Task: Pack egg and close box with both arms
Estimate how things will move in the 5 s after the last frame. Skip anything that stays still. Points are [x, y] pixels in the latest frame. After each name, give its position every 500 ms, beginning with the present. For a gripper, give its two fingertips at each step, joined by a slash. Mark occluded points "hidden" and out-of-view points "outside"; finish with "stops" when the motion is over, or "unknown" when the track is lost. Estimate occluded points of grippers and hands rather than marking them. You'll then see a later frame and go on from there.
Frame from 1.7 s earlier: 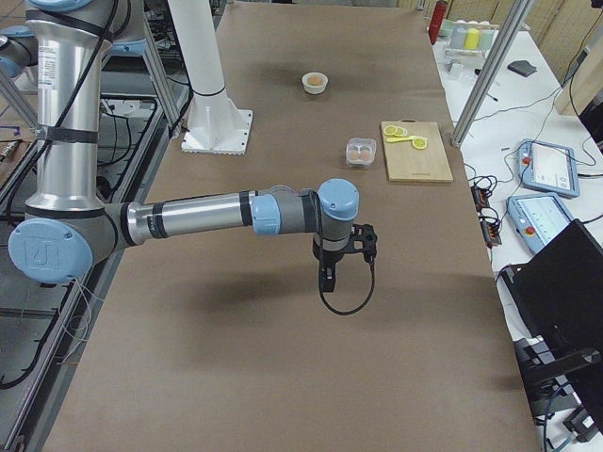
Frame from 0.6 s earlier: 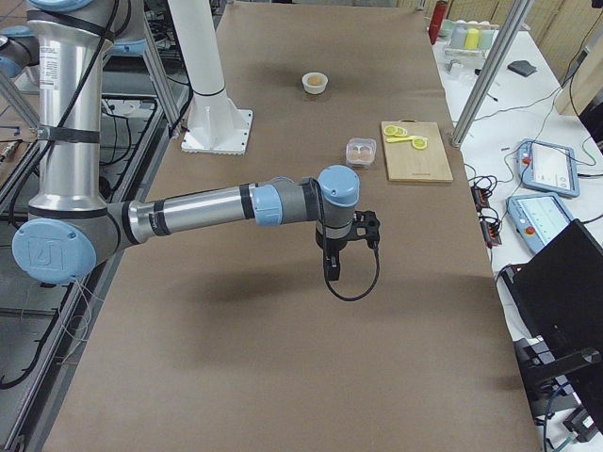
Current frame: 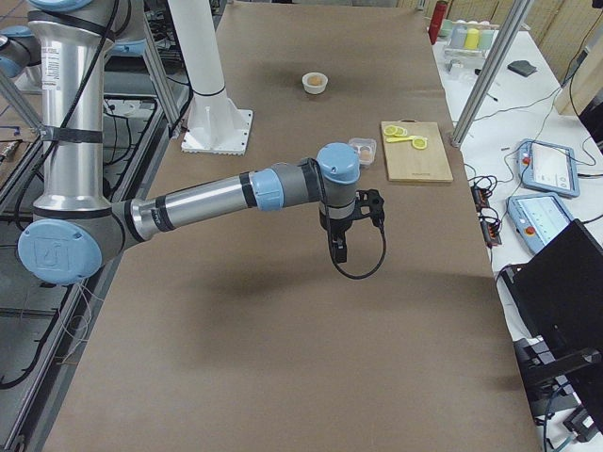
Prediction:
robot's left gripper: outside outside outside/[347, 3] [345, 20]/[343, 23] [335, 43]/[333, 47] [326, 67]/[324, 73] [321, 73]/[319, 80] [318, 75]/[316, 81] stops
robot's right gripper: [334, 229]/[339, 258] [337, 223]/[344, 252] [339, 207]/[346, 234] [344, 182]/[347, 205] [342, 169]/[344, 191] [341, 165]/[343, 186] [339, 164]/[340, 184] [336, 161]/[337, 180] stops

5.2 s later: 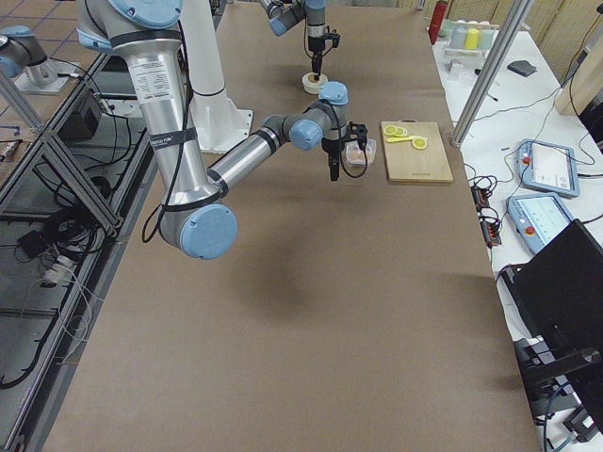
brown egg: [317, 78] [333, 79] hidden hidden hidden hidden hidden hidden hidden hidden hidden
robot's left gripper: [318, 76]/[317, 79] [341, 80]/[340, 82] [362, 92]/[360, 93] [369, 113]/[367, 114] [362, 130]/[359, 132] [357, 138]/[354, 140] [359, 139]/[356, 141] [360, 139]/[357, 142] [360, 140]/[356, 142] [362, 133]/[355, 137] [368, 117]/[365, 118]
robot's right gripper: [333, 161]/[334, 180] [334, 160]/[335, 179] [340, 159]/[342, 178] [346, 161]/[349, 181] [349, 163]/[352, 183] [349, 163]/[352, 183] [349, 163]/[352, 183] [349, 163]/[352, 183] [349, 163]/[352, 183] [349, 163]/[352, 183] [355, 170]/[356, 180]

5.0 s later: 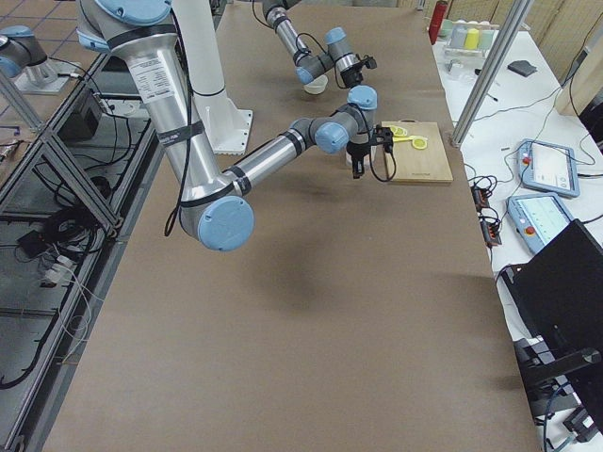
robot's left gripper: [369, 115]/[366, 116] [381, 72]/[381, 72] [384, 46]/[384, 46] [381, 43]/[381, 43] [380, 42]/[380, 42] [383, 22]/[383, 22] [378, 4]/[377, 5] outside/[367, 1] outside stops
robot's right gripper: [355, 171]/[356, 180] [353, 170]/[353, 170] [347, 144]/[347, 144] [357, 126]/[357, 126] [368, 138]/[368, 138] [382, 174]/[382, 174] [389, 203]/[392, 215] [380, 230]/[389, 257] [336, 276]/[339, 307] [311, 285]/[310, 317] [313, 280]/[314, 312]

